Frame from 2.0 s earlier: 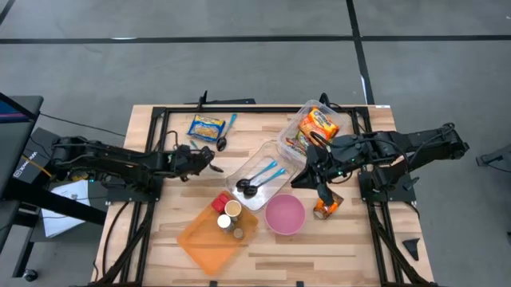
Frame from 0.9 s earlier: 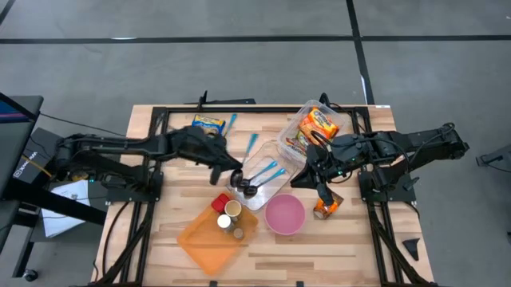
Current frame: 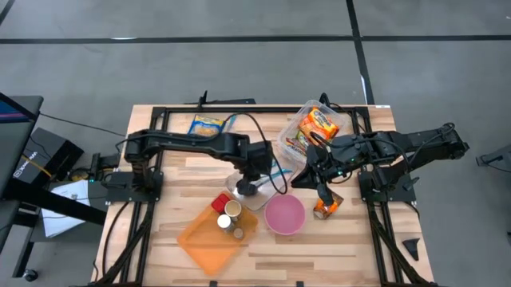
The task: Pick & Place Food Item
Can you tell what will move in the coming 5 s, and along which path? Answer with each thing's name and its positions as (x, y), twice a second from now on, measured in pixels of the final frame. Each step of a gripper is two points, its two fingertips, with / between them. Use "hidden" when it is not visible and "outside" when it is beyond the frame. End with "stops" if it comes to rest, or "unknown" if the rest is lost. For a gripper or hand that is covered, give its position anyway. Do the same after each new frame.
robot's left gripper: (259, 177)/(259, 177) (255, 176)/(255, 176) (255, 177)/(255, 177) (256, 178)/(256, 178) (256, 180)/(256, 180) (256, 180)/(256, 180) (257, 179)/(257, 181) (262, 169)/(262, 173) (253, 129)/(255, 133) (239, 100)/(242, 103) (232, 119)/(234, 121)

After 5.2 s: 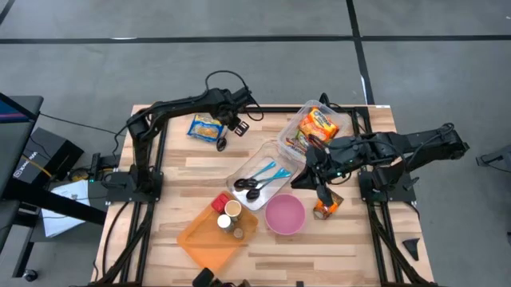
robot's left gripper: (228, 122)/(232, 125) (224, 124)/(230, 129) (221, 132)/(226, 136) (224, 131)/(230, 135) (225, 132)/(230, 136) (225, 133)/(231, 136) (223, 137)/(229, 140) (225, 138)/(228, 140) (226, 139)/(227, 139) (231, 136)/(231, 137) (233, 138)/(233, 138)
robot's right gripper: (292, 187)/(291, 184) (288, 189)/(288, 187) (281, 183)/(281, 181) stops

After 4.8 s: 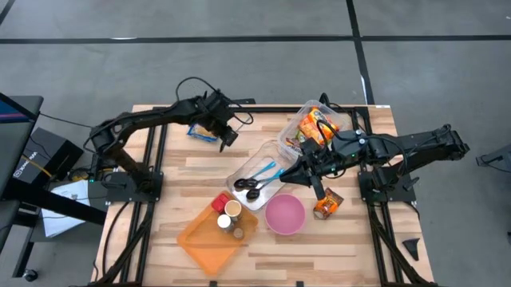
black spoon with blue handle: (232, 136) (232, 140) (241, 156) (250, 166) (254, 172) (256, 175) (256, 176) (256, 176) (257, 177) (260, 180) (262, 181)
robot's left gripper: (233, 137)/(233, 137) (231, 141)/(232, 141) (239, 161)/(239, 161) (250, 171)/(250, 172) (258, 172)/(258, 172) (262, 184)/(262, 184) stops
robot's right gripper: (280, 180)/(280, 178) (281, 181)/(280, 179) (281, 183)/(281, 181) (283, 185)/(282, 183) (291, 181)/(290, 178) (296, 178)/(294, 176) stops

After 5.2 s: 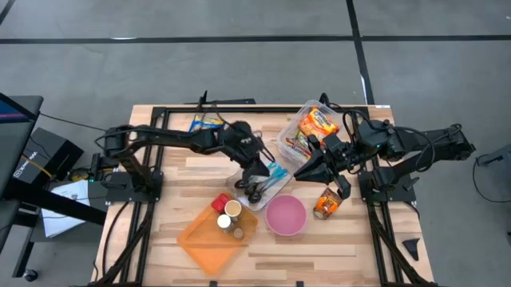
blue and yellow noodle packet: (206, 128) (206, 128) (206, 128) (206, 128) (206, 128) (206, 128) (206, 128) (206, 128) (211, 133) (221, 148) (216, 153)
robot's left gripper: (268, 173)/(269, 176) (251, 136)/(249, 141) (234, 132)/(234, 136) (219, 127)/(222, 130) (196, 122)/(201, 122) (198, 146)/(202, 144) (209, 143)/(211, 139) (213, 144)/(215, 139) (215, 143)/(215, 142) (226, 161)/(226, 161) (203, 165)/(203, 165)

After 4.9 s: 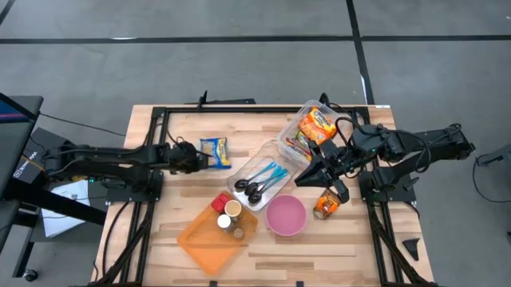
blue and yellow noodle packet: (216, 153) (216, 153) (216, 153) (213, 154) (213, 154) (214, 153) (214, 153) (216, 152) (215, 145) (218, 131) (218, 132)
robot's left gripper: (204, 166)/(204, 166) (202, 161)/(204, 160) (197, 154)/(204, 152) (200, 156)/(208, 155) (200, 154)/(206, 153) (201, 154)/(206, 153) (203, 156)/(210, 155) (206, 154)/(207, 154) (210, 143)/(210, 143) (214, 127)/(214, 127) (212, 125)/(212, 125)
robot's right gripper: (296, 185)/(295, 183) (296, 185)/(295, 183) (296, 185)/(295, 183) (296, 185)/(295, 183) (296, 185)/(295, 183) (296, 185)/(295, 183) (296, 185)/(295, 183) (296, 186)/(295, 184) (292, 176)/(291, 173) (272, 155)/(273, 153) (252, 142)/(256, 138)

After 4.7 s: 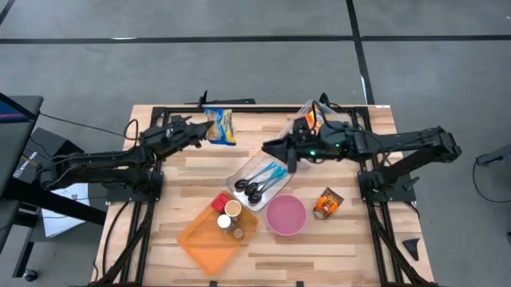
blue and yellow noodle packet: (220, 126) (217, 136) (216, 141) (219, 146) (222, 147) (222, 148) (227, 151) (237, 155) (265, 158) (298, 153) (305, 140)
robot's left gripper: (214, 123)/(214, 123) (212, 130)/(212, 130) (211, 136)/(211, 136) (214, 142)/(214, 142) (221, 143)/(221, 143) (220, 142)/(220, 142) (221, 148)/(221, 148) (225, 162)/(221, 164) stops
robot's right gripper: (263, 149)/(264, 145) (243, 143)/(246, 139) (231, 144)/(234, 143) (230, 145)/(233, 144) (230, 145)/(233, 144) (230, 148)/(231, 148) (230, 151)/(230, 151) (239, 150)/(239, 150) (266, 154)/(266, 154) (301, 151)/(301, 151) (312, 135)/(312, 135)

